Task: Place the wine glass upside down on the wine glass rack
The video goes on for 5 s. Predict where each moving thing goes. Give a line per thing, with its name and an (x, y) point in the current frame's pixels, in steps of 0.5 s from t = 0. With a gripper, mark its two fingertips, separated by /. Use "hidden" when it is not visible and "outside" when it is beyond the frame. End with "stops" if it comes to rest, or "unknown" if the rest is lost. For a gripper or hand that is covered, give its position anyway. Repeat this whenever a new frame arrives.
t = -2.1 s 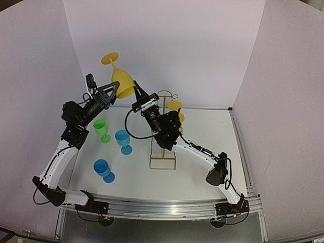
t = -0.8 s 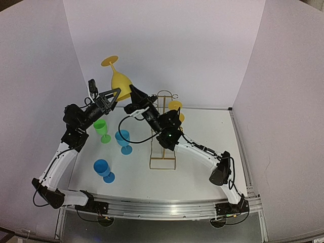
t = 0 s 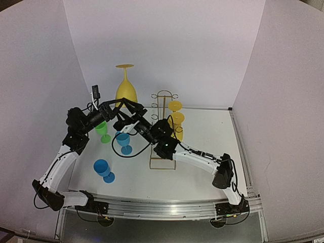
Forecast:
yellow wine glass: (126, 91) (129, 93) (130, 94) (130, 95) (131, 100) (133, 101) (134, 100) (133, 96) (137, 100) (157, 98) (199, 107)
left gripper: (124, 100)/(121, 99) (125, 104)/(121, 101) (126, 106)/(121, 102) (126, 107)/(120, 102) (126, 113)/(120, 105) (126, 115)/(121, 105) (127, 114)/(122, 104) (127, 111)/(121, 102) (130, 118)/(125, 106) (126, 122)/(119, 105) (126, 123)/(118, 108)
right gripper: (123, 98)/(116, 110) (123, 102)/(114, 119) (124, 105)/(115, 125) (130, 104)/(118, 126) (154, 92)/(142, 106) (146, 98)/(137, 114) (140, 102)/(131, 117) (138, 101)/(130, 113) (142, 106)/(133, 118) (161, 103)/(151, 114) (203, 113)/(193, 122)

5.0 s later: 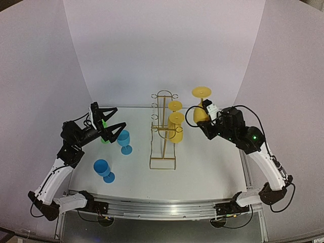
yellow wine glass: (201, 107) (195, 132) (189, 133) (186, 135) (182, 137) (179, 141) stops
left gripper: (126, 124)/(117, 108) (128, 123)/(119, 109) (130, 121)/(121, 108) (131, 121)/(121, 108) (131, 121)/(121, 108) (131, 121)/(121, 108) (131, 121)/(121, 108) (131, 121)/(121, 108) (129, 125)/(120, 113) (119, 147)/(112, 137) (103, 160)/(100, 157)
right gripper: (206, 113)/(196, 123) (201, 137)/(192, 145) (194, 137)/(186, 145) (192, 139)/(183, 147) (188, 141)/(180, 150) (185, 144)/(177, 153) (183, 144)/(175, 152) (183, 143)/(174, 153) (183, 141)/(174, 155) (188, 140)/(179, 153) (193, 140)/(184, 154)

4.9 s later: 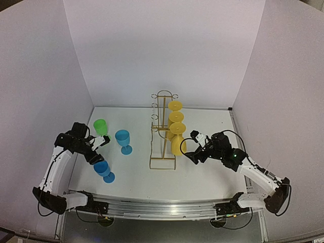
dark blue wine glass: (104, 171) (104, 171) (103, 156) (101, 136) (99, 132) (101, 136) (104, 133) (107, 132) stops
left gripper: (104, 159)/(101, 156) (100, 163)/(98, 161) (94, 159)/(93, 157) (89, 140)/(89, 141) (85, 135)/(86, 137) (86, 138)/(87, 139) (95, 146)/(88, 134) (104, 152)/(94, 131) (109, 146)/(102, 129) (111, 148)/(105, 131) (115, 153)/(107, 135)
right gripper: (192, 140)/(184, 154) (195, 137)/(185, 152) (201, 127)/(188, 137) (178, 115)/(164, 124) (136, 122)/(123, 135) (130, 117)/(120, 123) (124, 113)/(119, 117) (122, 112)/(120, 114) (118, 115)/(117, 117) stops

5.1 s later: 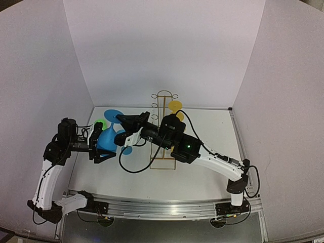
dark blue wine glass: (108, 134) (109, 133) (114, 125) (128, 115) (140, 109) (145, 108) (148, 110) (151, 113) (152, 115) (153, 116) (153, 117)
left gripper: (116, 154)/(108, 136) (118, 150)/(111, 135) (123, 140)/(115, 129) (136, 128)/(127, 119) (147, 121)/(139, 113) (152, 119)/(144, 112) (155, 122)/(147, 114) (156, 124)/(149, 116) (157, 126)/(150, 117) (157, 131)/(150, 118) (153, 133)/(146, 118)
right gripper: (116, 115)/(116, 117) (117, 113)/(115, 122) (130, 108)/(125, 130) (189, 102)/(174, 117) (217, 110)/(199, 119) (220, 116)/(202, 124) stops

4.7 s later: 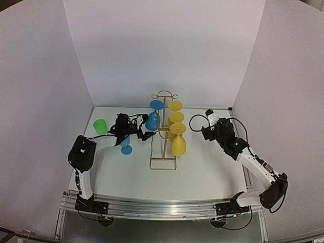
light blue wine glass: (124, 141) (124, 141) (124, 141) (124, 141) (124, 141) (114, 122) (113, 99) (122, 97) (129, 106) (127, 109) (125, 111)
left gripper: (156, 133)/(149, 118) (151, 132)/(145, 118) (129, 123)/(125, 115) (123, 131)/(120, 128) (122, 132)/(120, 130) (111, 123)/(109, 121) (109, 107)/(107, 106) (118, 104)/(116, 104) (124, 114)/(123, 114) (121, 117)/(120, 117) (118, 118)/(116, 117)
right gripper: (219, 118)/(202, 127) (220, 118)/(202, 125) (218, 120)/(202, 124) (217, 120)/(200, 124) (217, 120)/(200, 124) (217, 110)/(201, 112) (189, 97)/(175, 98) (161, 87)/(148, 94) (153, 83)/(141, 93) (147, 87)/(141, 92) (144, 90)/(142, 93)

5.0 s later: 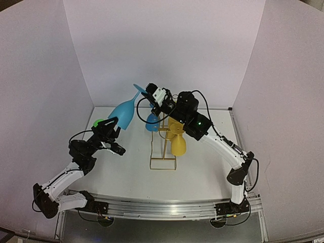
light blue wine glass: (125, 111) (128, 109) (130, 118) (132, 126) (132, 131) (129, 130) (128, 124) (131, 118) (142, 118) (147, 120) (148, 121)
left gripper: (118, 118)/(116, 117) (125, 141)/(117, 121) (129, 139)/(122, 121) (132, 140)/(127, 122) (133, 145)/(129, 126) (133, 146)/(127, 128) (134, 139)/(127, 125) (138, 132)/(130, 122) (146, 129)/(139, 121) (151, 131)/(144, 123) (152, 132)/(145, 124)
right gripper: (144, 91)/(142, 93) (147, 91)/(146, 92) (147, 98)/(146, 99) (145, 105)/(145, 107) (142, 110)/(141, 112) (141, 109)/(140, 112) (146, 100)/(143, 114) (173, 92)/(164, 109) (210, 97)/(195, 106) (216, 104)/(199, 112) (216, 105)/(199, 112)

